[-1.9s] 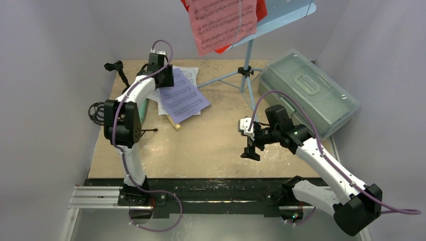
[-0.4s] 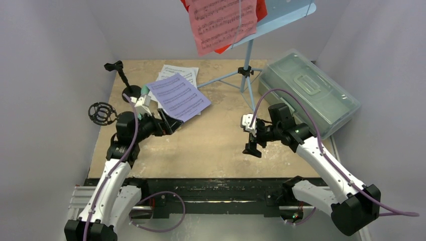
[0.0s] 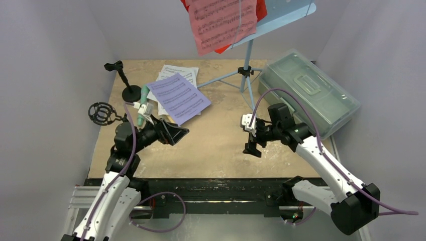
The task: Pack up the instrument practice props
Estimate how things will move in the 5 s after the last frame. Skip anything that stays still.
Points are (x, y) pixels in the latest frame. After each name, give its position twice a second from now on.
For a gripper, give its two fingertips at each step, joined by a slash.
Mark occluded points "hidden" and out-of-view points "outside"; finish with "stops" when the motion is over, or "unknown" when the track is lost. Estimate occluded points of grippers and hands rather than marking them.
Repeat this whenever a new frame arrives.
pink sheet music: (222, 20) (222, 20) (222, 20) (222, 20) (222, 19) (222, 20) (222, 20) (223, 21) (217, 25) (204, 31) (194, 39)
red sheet music: (224, 15) (224, 15) (224, 15) (224, 15) (224, 15) (224, 15) (224, 15) (224, 15) (221, 14) (215, 14) (213, 13)
robot's left gripper: (177, 125)/(188, 129) (186, 127)/(195, 134) (190, 112)/(196, 123) (190, 58)/(199, 66) (198, 50)/(208, 51) (195, 42)/(204, 44) (201, 42)/(204, 43) (206, 40)/(210, 42) (210, 28)/(210, 28) (182, 31)/(182, 31) (176, 48)/(177, 48)

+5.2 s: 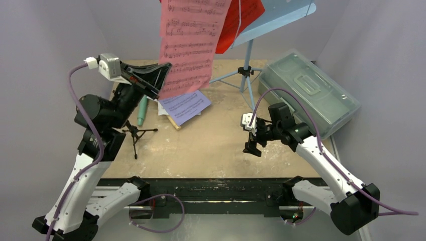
pink sheet music: (190, 44) (186, 63) (182, 88) (175, 102) (175, 108) (183, 111) (187, 121) (184, 129) (184, 130) (182, 130) (181, 119)
robot's left gripper: (170, 61)/(171, 62) (177, 91)/(177, 91) (178, 101)/(178, 101) (174, 103)/(175, 103) (179, 104)/(180, 104) (186, 103)/(187, 103) (186, 128)/(186, 128) (179, 139)/(180, 138) (177, 139)/(178, 139) (175, 139)/(176, 139) (172, 120)/(173, 119)

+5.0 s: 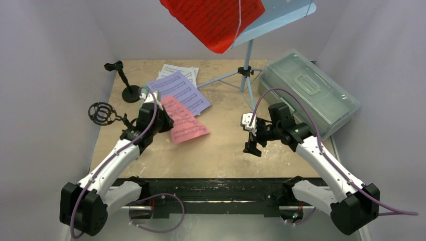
pink sheet music: (181, 120) (186, 105) (193, 84) (182, 103) (178, 105) stops
robot's left gripper: (172, 121)/(173, 121) (180, 97)/(181, 97) (183, 81)/(183, 81) (167, 110)/(167, 110) (161, 111)/(165, 110) (144, 96)/(163, 94) (161, 108)/(175, 109) (174, 115)/(185, 118) (182, 116)/(192, 123) (185, 114)/(192, 120) (184, 110)/(191, 118)

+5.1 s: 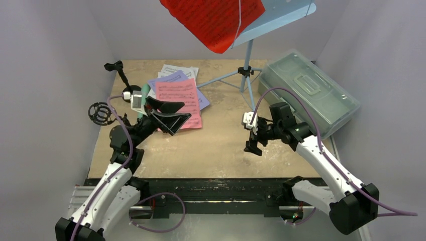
red sheet music: (213, 13) (213, 13) (213, 13) (211, 15) (195, 22) (172, 36) (171, 60) (177, 79) (183, 88) (188, 93) (190, 97)
robot's left gripper: (183, 103)/(190, 113) (173, 53)/(183, 69) (181, 23)/(192, 36) (195, 20)/(197, 22) (169, 23)/(170, 23) (153, 43)/(154, 43) (157, 74)/(157, 75) (168, 86)/(169, 86) (176, 91)/(177, 91) (180, 93)/(181, 94) (184, 96)/(185, 96)

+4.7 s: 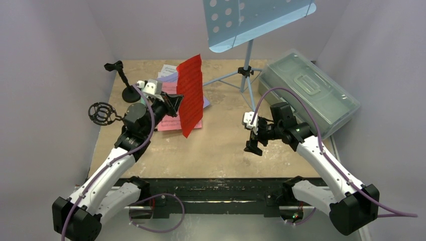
red sheet music: (190, 95) (190, 98) (189, 103) (187, 103) (184, 104) stops
robot's left gripper: (182, 95)/(183, 95) (183, 96)/(184, 96) (176, 98)/(176, 98) (167, 94)/(169, 93) (154, 89)/(174, 86) (168, 113)/(184, 114) (170, 113)/(185, 117) (193, 117)/(204, 122) (232, 110)/(245, 110) (246, 102)/(256, 100) (245, 99)/(248, 98)
robot's right gripper: (244, 150)/(247, 129) (244, 150)/(247, 129) (244, 150)/(247, 129) (244, 150)/(247, 129) (245, 148)/(249, 128) (255, 133)/(265, 115) (261, 114)/(278, 98) (250, 105)/(265, 92) (265, 100)/(280, 93) (270, 97)/(286, 92) (269, 98)/(285, 93)

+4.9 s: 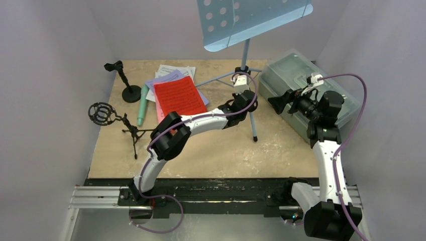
red sheet music: (182, 103) (178, 100) (176, 99) (175, 99) stops
purple sheet music: (176, 95) (170, 93) (168, 93) (167, 93) stops
white sheet music: (172, 89) (164, 87) (162, 87) (161, 87) (159, 89) stops
light blue music stand: (246, 51) (231, 51) (225, 52) (220, 54) (213, 58) stops
robot's left gripper: (248, 99)/(250, 98) (231, 100)/(233, 100) (222, 103)/(224, 103) (216, 106)/(218, 106) (211, 111)/(213, 112) (209, 110)/(222, 113) (197, 114)/(213, 119) (185, 119)/(203, 123) (183, 122)/(201, 125) stops
robot's right gripper: (269, 98)/(285, 93) (269, 99)/(284, 93) (268, 99)/(283, 94) (267, 101)/(282, 95) (261, 108)/(273, 100) (239, 110)/(248, 104) (223, 88)/(231, 87) (216, 86)/(221, 87) stops

